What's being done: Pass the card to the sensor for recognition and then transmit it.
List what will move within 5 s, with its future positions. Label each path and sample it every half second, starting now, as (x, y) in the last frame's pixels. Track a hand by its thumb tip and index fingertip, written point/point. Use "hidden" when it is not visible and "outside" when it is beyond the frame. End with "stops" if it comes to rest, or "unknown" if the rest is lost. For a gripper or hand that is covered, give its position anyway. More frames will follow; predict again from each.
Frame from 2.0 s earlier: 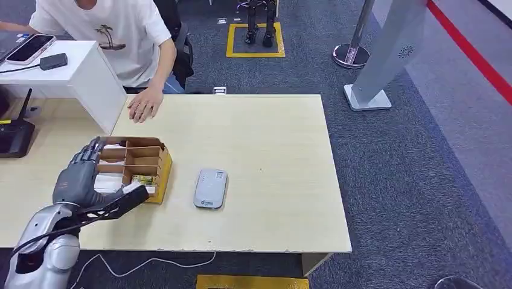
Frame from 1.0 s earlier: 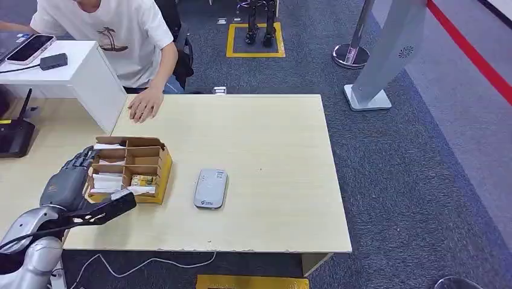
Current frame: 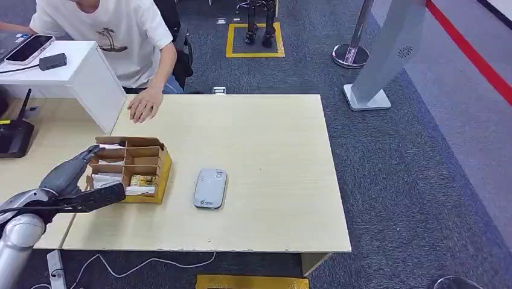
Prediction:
robot hand: (100, 193)/(102, 147) (98, 192)/(101, 146) (98, 191)/(101, 146) (99, 192)/(101, 146) (99, 192)/(101, 146) (99, 192)/(101, 146) (109, 199)/(106, 149) (121, 208)/(112, 152) (132, 217)/(117, 157) (137, 226)/(119, 167) (139, 230)/(118, 172)

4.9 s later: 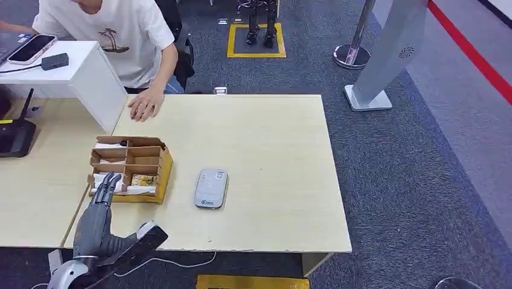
robot hand: (142, 234)/(121, 175) (130, 213)/(108, 162) (102, 211)/(90, 163) (84, 208)/(79, 159) (82, 204)/(79, 155) (87, 197)/(86, 149) (122, 193)/(114, 148) (128, 189)/(120, 142) (132, 185)/(125, 138) (131, 182)/(126, 135) (130, 179)/(126, 132)
human hand: (128, 106)/(130, 118) (127, 106)/(130, 118) (127, 106)/(130, 118) (126, 105)/(130, 118) (120, 50)/(116, 43) (79, 8)/(75, 0) stops

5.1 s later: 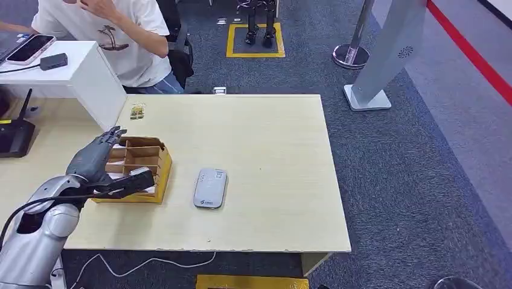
robot hand: (130, 179)/(126, 131) (139, 177)/(138, 128) (148, 175)/(150, 126) (145, 183)/(150, 132) (134, 207)/(137, 156) (114, 237)/(122, 185) (107, 243)/(114, 191) (103, 247)/(109, 196) (103, 245)/(107, 194) (102, 243)/(106, 190) (102, 239)/(105, 187)
human hand: (79, 6)/(74, 0) (112, 49)/(110, 48) (145, 92)/(147, 95) (152, 97)/(158, 105) stops

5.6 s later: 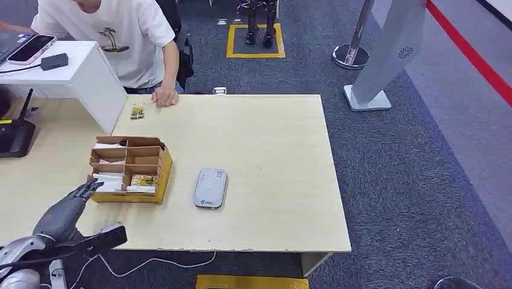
robot hand: (102, 236)/(104, 183) (103, 223)/(101, 172) (104, 211)/(98, 160) (104, 210)/(99, 160) (108, 208)/(103, 159) (124, 198)/(119, 152) (141, 187)/(136, 144) (153, 179)/(149, 138) (148, 180)/(145, 138) (144, 180)/(141, 138) (138, 190)/(136, 146)

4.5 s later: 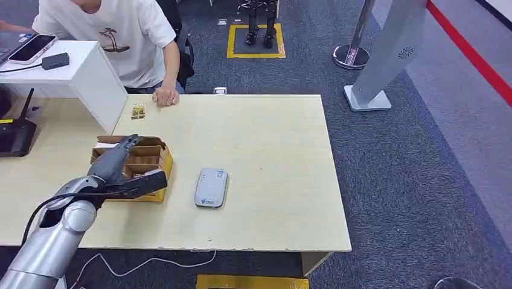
white card: hidden (108, 181) (108, 181) (112, 182) (115, 183) (119, 184) (117, 178) (116, 172) (110, 166) (90, 156) (86, 158)
robot hand: (144, 180)/(141, 138) (138, 190)/(136, 146) (130, 195)/(128, 152) (127, 193)/(126, 162) (124, 192)/(125, 172) (121, 191)/(123, 183) (115, 184)/(117, 176) (110, 177)/(111, 169) (101, 169)/(101, 162) (81, 160)/(81, 152) (77, 162)/(77, 155)
human hand: (153, 99)/(158, 105) (153, 99)/(158, 105) (153, 99)/(158, 105) (153, 99)/(158, 105) (153, 99)/(158, 105) (153, 99)/(158, 105) (153, 99)/(157, 105) (153, 99)/(157, 105) (145, 98)/(149, 104) (105, 94)/(112, 100) (94, 132)/(111, 143)

